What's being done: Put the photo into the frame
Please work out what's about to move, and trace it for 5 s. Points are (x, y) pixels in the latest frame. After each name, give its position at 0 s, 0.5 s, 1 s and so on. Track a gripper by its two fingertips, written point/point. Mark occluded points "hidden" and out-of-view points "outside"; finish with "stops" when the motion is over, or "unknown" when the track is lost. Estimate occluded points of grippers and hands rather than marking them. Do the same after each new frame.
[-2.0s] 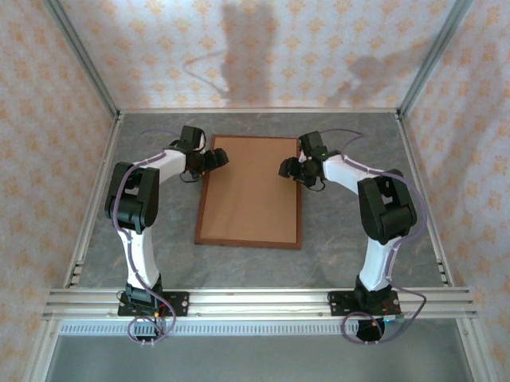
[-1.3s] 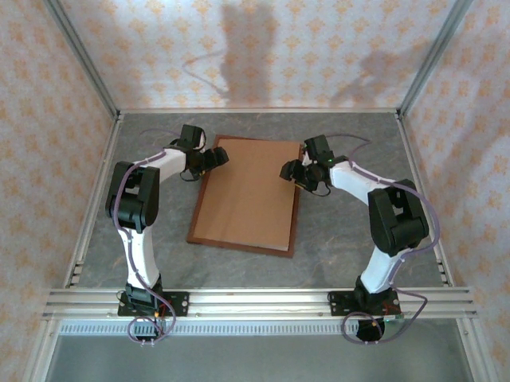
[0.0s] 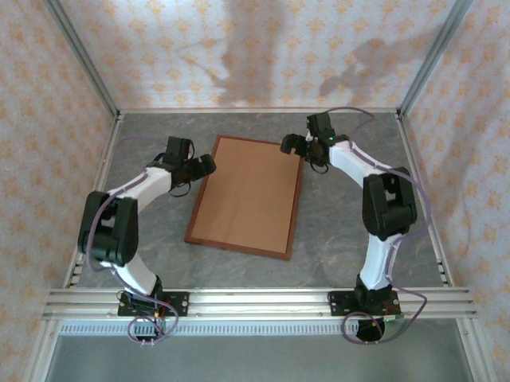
wooden picture frame: (249, 196) (249, 196) (249, 196) (250, 196) (252, 196) (257, 196) (258, 182) (252, 182) (252, 182) (252, 185) (255, 187)
brown backing board: (249, 194) (249, 194) (249, 194) (250, 195) (252, 195) (257, 195) (258, 181) (252, 181) (252, 181) (252, 184) (255, 186)
robot's left gripper: (189, 175)/(210, 166) (184, 215)/(210, 207) (186, 246)/(211, 237) (204, 246)/(226, 234) (204, 245)/(226, 234) (204, 239)/(224, 224) (213, 188)/(233, 176) (200, 177)/(222, 167) (178, 193)/(198, 180) (190, 194)/(208, 182) (191, 194)/(208, 182)
robot's right gripper: (286, 148)/(308, 157) (278, 135)/(301, 139) (276, 140)/(298, 144) (279, 141)/(300, 145) (284, 143)/(304, 146) (302, 150)/(318, 156) (318, 166)/(333, 174) (315, 188)/(332, 198) (303, 167)/(323, 175) (304, 181)/(322, 189) (309, 180)/(331, 186)

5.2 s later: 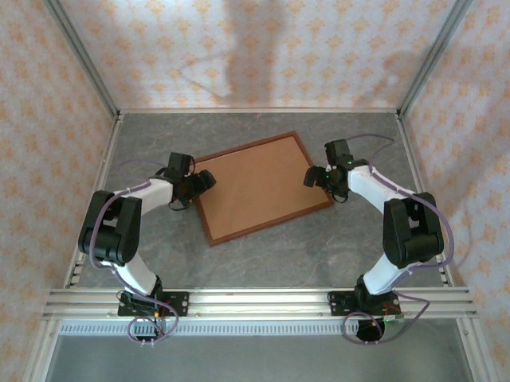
wooden picture frame: (257, 187) (276, 188) (291, 189) stops
brown backing board: (257, 186) (276, 188) (291, 189) stops
robot's left gripper: (196, 195)/(212, 183) (217, 204)/(236, 195) (224, 161)/(247, 160) (235, 164)/(255, 165) stops
robot's right gripper: (310, 182)/(333, 189) (314, 184)/(337, 192) (291, 209)/(314, 211) (264, 232)/(288, 216) (263, 237)/(283, 217) (265, 235)/(283, 214) (271, 224)/(294, 206) (314, 203)/(339, 213) (303, 206)/(322, 219) (298, 210)/(315, 222) (297, 211)/(313, 223)

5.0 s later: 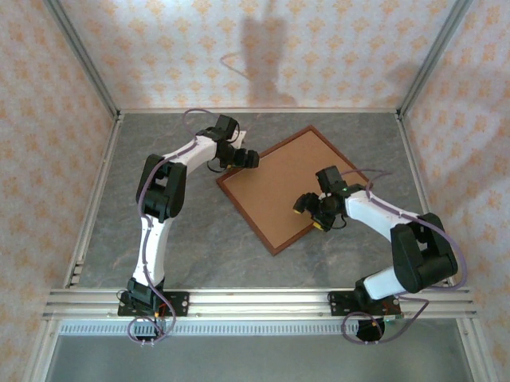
robot's left gripper: (238, 165)/(256, 165) (238, 166)/(256, 165) (238, 165)/(255, 165) (238, 166)/(255, 165) (238, 166)/(255, 165) (238, 165)/(255, 165) (231, 167)/(251, 165) (219, 183)/(240, 177) (232, 210)/(253, 204) (243, 225)/(260, 219) (241, 235)/(256, 230)
robot's right gripper: (297, 211)/(314, 223) (296, 208)/(311, 221) (296, 207)/(310, 220) (296, 204)/(313, 218) (293, 205)/(314, 217) (267, 223)/(292, 214) (280, 210)/(307, 201) (335, 149)/(359, 159) (342, 157)/(364, 169) (337, 168)/(356, 183) (335, 172)/(354, 187)

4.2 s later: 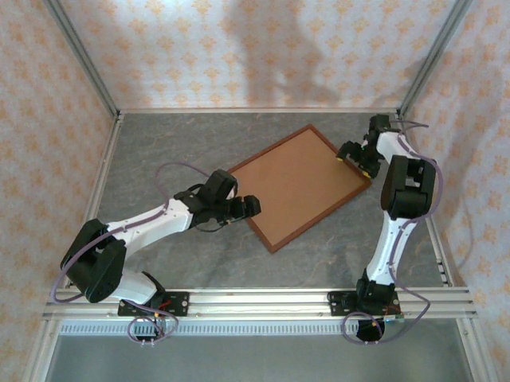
wooden picture frame: (292, 185) (288, 187) (284, 190) stops
brown backing board: (292, 184) (288, 186) (284, 189) stops
robot's left gripper: (239, 216)/(258, 210) (241, 231)/(257, 226) (242, 239)/(257, 234) (245, 238)/(259, 233) (246, 238)/(259, 233) (244, 237)/(262, 234) (239, 234)/(259, 232) (242, 233)/(261, 232) (242, 232)/(261, 230) (231, 215)/(250, 208) (230, 216)/(249, 209)
robot's right gripper: (340, 161)/(361, 173) (335, 172)/(355, 187) stops

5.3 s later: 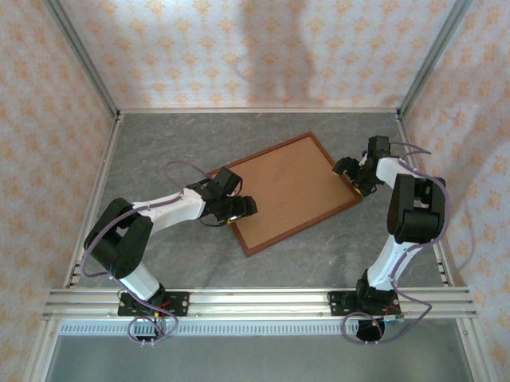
robot's left gripper: (235, 218)/(253, 212) (233, 221)/(251, 214) (237, 226)/(254, 219) (239, 225)/(256, 217) (240, 225)/(256, 218) (241, 225)/(258, 220) (241, 225)/(259, 225) (236, 221)/(255, 219) (234, 216)/(253, 210) (235, 219)/(253, 212) (241, 215)/(257, 208)
robot's right gripper: (335, 173)/(353, 188) (335, 173)/(353, 188) (335, 173)/(353, 188) (336, 174)/(353, 188) (336, 174)/(352, 188) (337, 173)/(353, 187) (337, 173)/(353, 187) (333, 175)/(350, 188) (333, 176)/(350, 190) (333, 179)/(352, 193) (337, 183)/(359, 197)

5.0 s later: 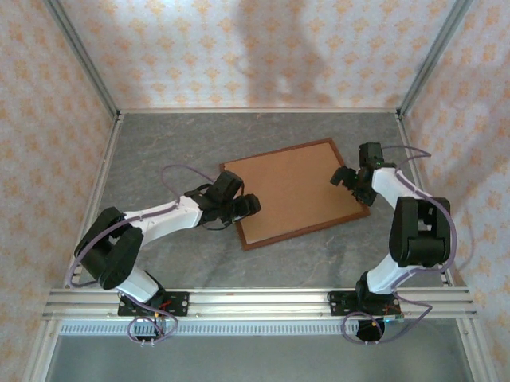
robot's left gripper: (241, 215)/(258, 208) (251, 201)/(266, 193) (240, 202)/(258, 196) (240, 204)/(257, 197) (222, 201)/(239, 192) (224, 200)/(241, 193) (226, 203)/(243, 198) (225, 204)/(243, 199) (223, 205)/(241, 200) stops
robot's right gripper: (336, 183)/(359, 197) (321, 180)/(346, 190) (347, 160)/(368, 176) (344, 164)/(363, 180) (333, 176)/(351, 192) (330, 178)/(347, 194) stops

